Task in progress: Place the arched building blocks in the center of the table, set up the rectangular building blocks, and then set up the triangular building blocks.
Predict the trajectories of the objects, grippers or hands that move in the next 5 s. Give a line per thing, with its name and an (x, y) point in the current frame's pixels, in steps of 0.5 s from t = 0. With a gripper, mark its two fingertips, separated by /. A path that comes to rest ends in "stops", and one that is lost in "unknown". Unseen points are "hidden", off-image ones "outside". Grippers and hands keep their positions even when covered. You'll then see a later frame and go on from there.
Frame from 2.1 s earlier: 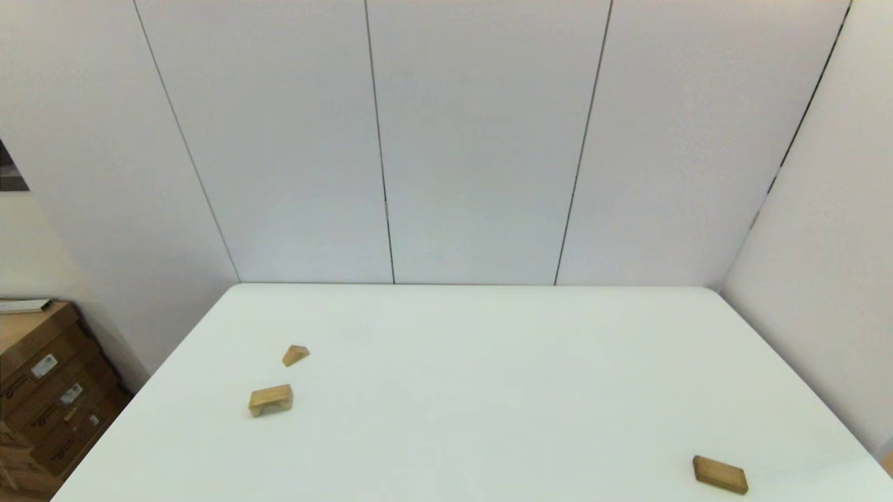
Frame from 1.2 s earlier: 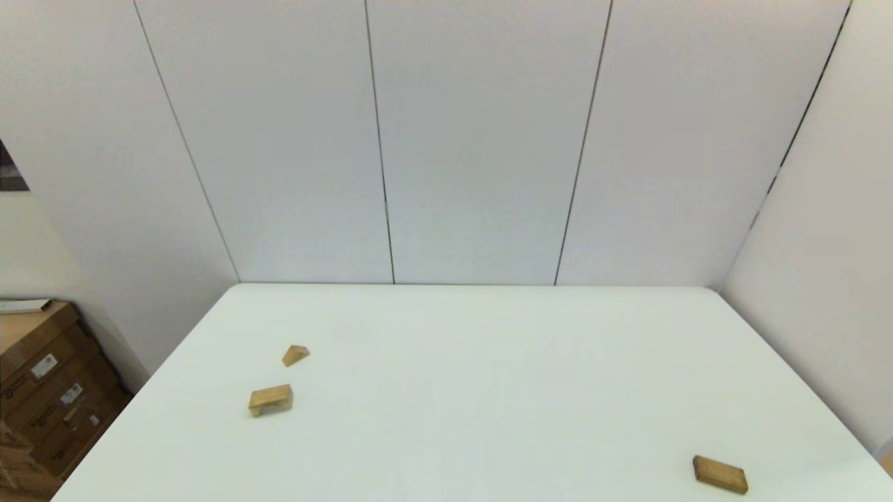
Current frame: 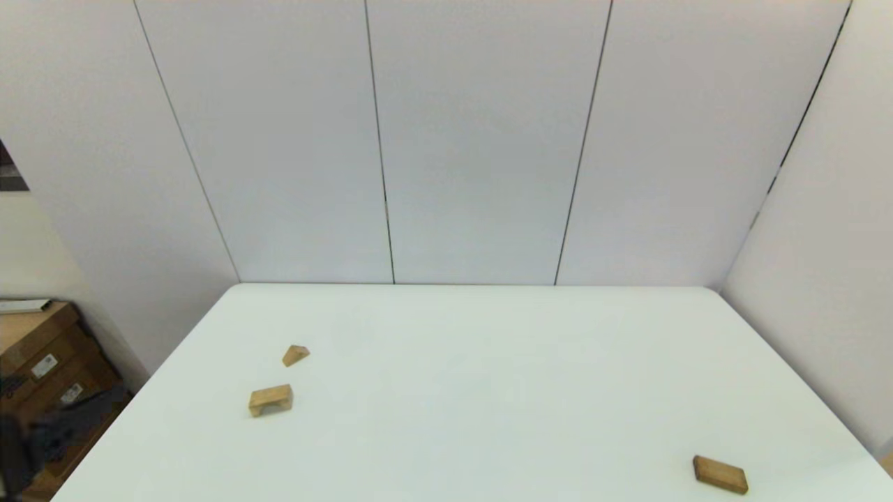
arched wooden block: (271, 400) (271, 400) (271, 400) (271, 400) (271, 400) (271, 400) (271, 400) (280, 396) (295, 390) (311, 383) (408, 404)
robot's left gripper: (9, 383)/(113, 383) (189, 388)/(242, 426) (238, 373)/(271, 422) (240, 376)/(263, 429) (242, 366)/(262, 412) (243, 382)/(262, 427) (251, 374)/(269, 417) (259, 380)/(271, 410) (263, 389)/(267, 400) (285, 380)/(289, 391) (397, 390)/(399, 405)

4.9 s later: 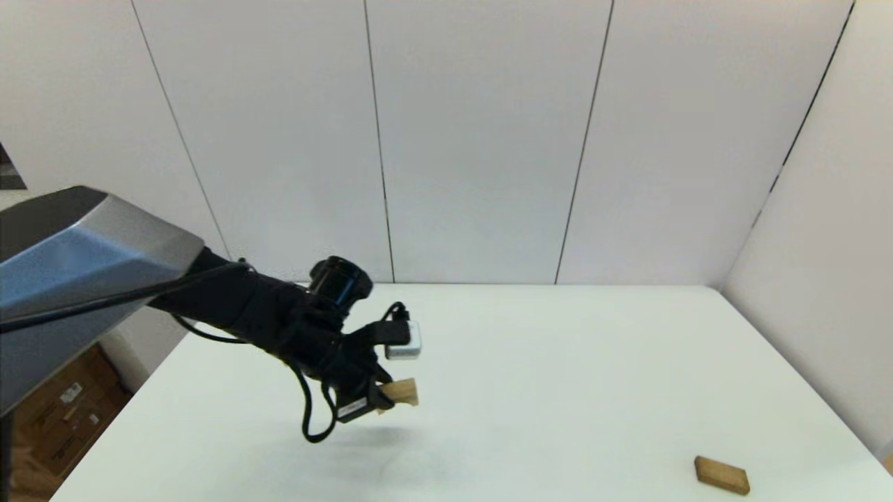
arched wooden block: (395, 395) (484, 458) (481, 467) (470, 467) (474, 463) (474, 465) (471, 469) stops
robot's left gripper: (380, 385)/(382, 399) (477, 442)/(479, 460) (473, 453)/(476, 471) (461, 453)/(464, 470) (466, 450)/(469, 467) (463, 455)/(466, 472) (460, 458)/(463, 475) (460, 460)/(463, 477) (458, 452)/(464, 488) (461, 422)/(472, 478) (437, 298)/(461, 358)

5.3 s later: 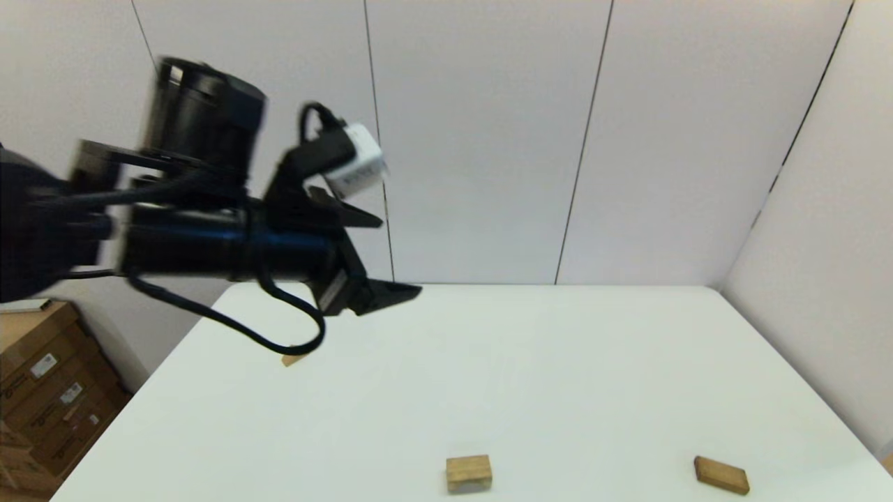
robot's left gripper: (367, 217)/(409, 278) outside/(111, 227) outside outside outside stops
robot's right gripper: outside outside outside outside outside outside (773, 473)/(859, 463) (718, 464)/(795, 465) (703, 469)/(780, 480) (695, 473)/(772, 488) (689, 474)/(766, 494)

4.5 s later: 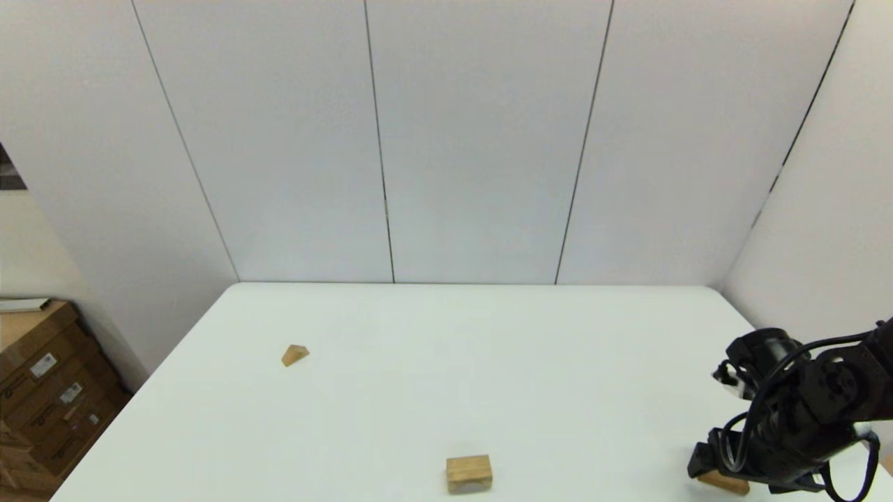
rectangular wooden block: (720, 474) (720, 474) (720, 474) (720, 474) (723, 475) (726, 462) (680, 450) (594, 457) (544, 466) (455, 463) (460, 465)
robot's right gripper: (694, 473)/(771, 489) (689, 474)/(766, 494) (688, 470)/(764, 492) (688, 469)/(764, 491) (701, 471)/(752, 487) (705, 469)/(748, 482) (669, 433)/(713, 441) (571, 466)/(617, 464) (491, 466)/(532, 457) (437, 460)/(476, 452) (441, 469)/(479, 463)

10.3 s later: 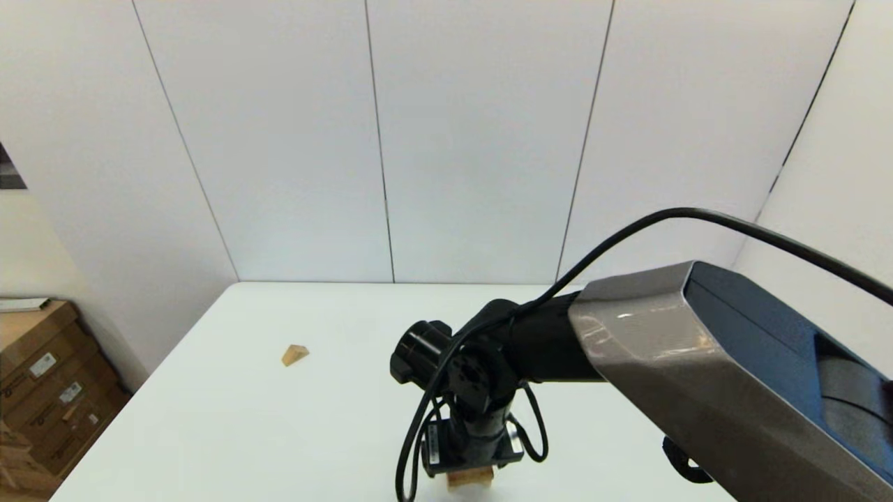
robot's left gripper: outside outside outside outside outside outside outside outside (20, 403)/(120, 398) (183, 315)/(247, 309) (227, 325)/(271, 336)
robot's right gripper: (435, 467)/(496, 458) (459, 358)/(531, 362) (668, 230)/(759, 258) outside outside outside outside stops

